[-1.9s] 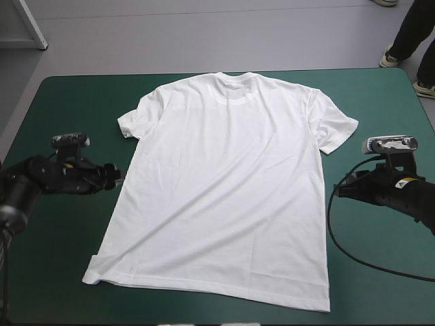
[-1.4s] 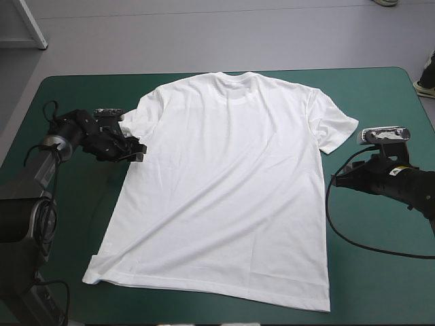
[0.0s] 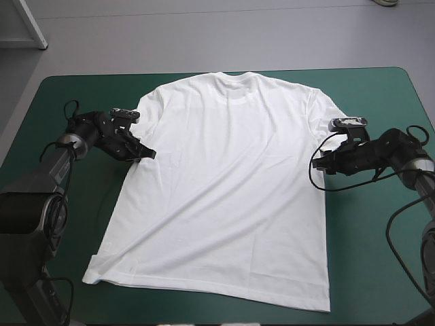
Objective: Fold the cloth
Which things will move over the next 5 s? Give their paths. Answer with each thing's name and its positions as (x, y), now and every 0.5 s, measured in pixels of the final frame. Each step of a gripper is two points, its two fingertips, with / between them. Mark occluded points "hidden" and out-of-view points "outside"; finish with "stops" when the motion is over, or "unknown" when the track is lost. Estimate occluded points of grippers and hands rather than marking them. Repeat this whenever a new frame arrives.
white T-shirt: (227, 187) (227, 187) (227, 185) (227, 128) (228, 82) (227, 80) (226, 78) (225, 101) (225, 152) (225, 195) (225, 201)
left gripper: (145, 156)/(141, 160) (145, 156)/(141, 160) (144, 155)/(141, 158) (119, 89)/(117, 92) (101, 37)/(99, 40) (108, 43)/(107, 46) (115, 49)/(114, 52) (117, 93)/(116, 96) (114, 172)/(113, 175) (112, 231)/(109, 237) (112, 231)/(108, 241)
right gripper: (317, 158)/(321, 169) (307, 163)/(313, 174) (309, 165)/(312, 168) (334, 92)/(336, 95) (353, 34)/(354, 37) (343, 38)/(343, 42) (333, 42)/(333, 46) (327, 92)/(328, 96) (329, 180)/(330, 183) (337, 238)/(337, 245) (342, 232)/(341, 246)

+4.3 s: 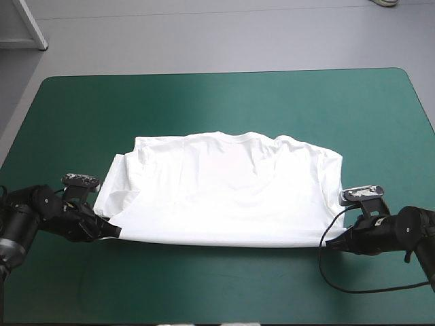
white T-shirt: (225, 192) (225, 200) (225, 201) (225, 201) (225, 201) (225, 201) (225, 201) (227, 201) stops
left gripper: (111, 228)/(109, 232) (113, 236)/(109, 245) (108, 211)/(107, 222) (104, 174)/(98, 188) (115, 175)/(108, 189) (117, 181)/(105, 195) (118, 178)/(112, 185) (146, 179)/(143, 184) (174, 196)/(169, 203) (139, 195)/(144, 206) (137, 212)/(139, 222)
right gripper: (336, 237)/(336, 240) (338, 239)/(338, 252) (352, 206)/(348, 220) (361, 161)/(355, 181) (360, 160)/(354, 181) (358, 161)/(352, 181) (358, 161)/(352, 181) (357, 161)/(351, 182) (352, 163)/(347, 184) (353, 182)/(349, 201) (351, 199)/(347, 217)

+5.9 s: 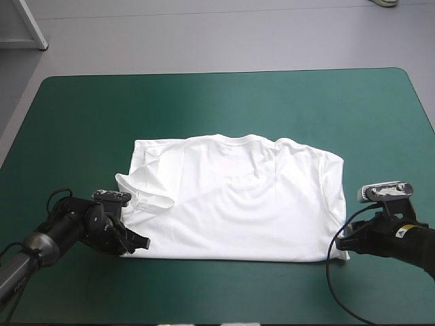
white T-shirt: (230, 201) (230, 201) (231, 201) (231, 202) (232, 187) (232, 178) stops
left gripper: (135, 242)/(129, 252) (134, 245)/(131, 251) (134, 246)/(131, 250) (127, 244)/(125, 248) (120, 207)/(119, 210) (140, 164)/(138, 167) (157, 153)/(155, 156) (150, 141)/(147, 150) (162, 132)/(159, 143) (195, 145)/(192, 154) (217, 173)/(214, 177)
right gripper: (346, 230)/(344, 244) (339, 238)/(338, 251) (339, 244)/(339, 252) (345, 246)/(345, 249) (352, 213)/(352, 217) (336, 163)/(337, 167) (325, 143)/(326, 147) (326, 132)/(332, 145) (338, 120)/(341, 132) (352, 124)/(353, 135) (353, 141)/(354, 154)

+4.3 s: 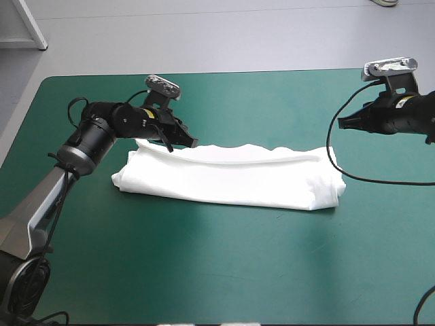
white T-shirt: (232, 177) (232, 177) (232, 177) (232, 177) (231, 177) (230, 177) (227, 173) (216, 170) (202, 168) (183, 171) (178, 172)
left gripper: (186, 132)/(182, 143) (212, 167)/(209, 172) (220, 173)/(216, 177) (222, 173)/(218, 177) (222, 173)/(218, 177) (222, 173)/(218, 177) (222, 173)/(218, 177) (186, 142)/(183, 145) (130, 92)/(128, 96) (88, 71)/(86, 74) (80, 68)/(78, 72)
right gripper: (349, 117)/(351, 127) (356, 136)/(357, 148) (340, 146)/(343, 160) (327, 153)/(331, 168) (321, 158)/(327, 174) (317, 164)/(321, 175) (311, 152)/(314, 161) (281, 139)/(284, 147) (238, 130)/(241, 137) (174, 148)/(178, 153) (183, 156)/(187, 164)

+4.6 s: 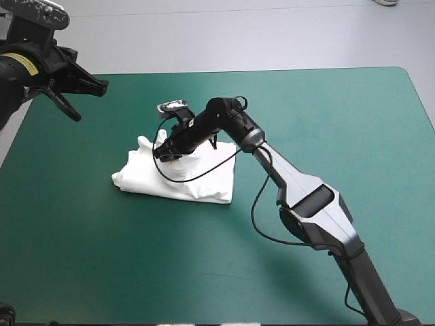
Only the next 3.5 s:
white T-shirt: (178, 172) (178, 172) (177, 172) (177, 173) (184, 172) (222, 169) (260, 166) (283, 164)
left gripper: (80, 67)/(77, 71) (81, 68)/(79, 72) (82, 68)/(80, 72) (85, 70)/(82, 74) (90, 73)/(88, 77) stops
right gripper: (160, 153)/(163, 158) (189, 157)/(194, 165) (218, 162)/(225, 172) (238, 166)/(246, 177) (231, 166)/(239, 174) (267, 161)/(273, 169) (303, 157)/(308, 164) (324, 154)/(328, 161)

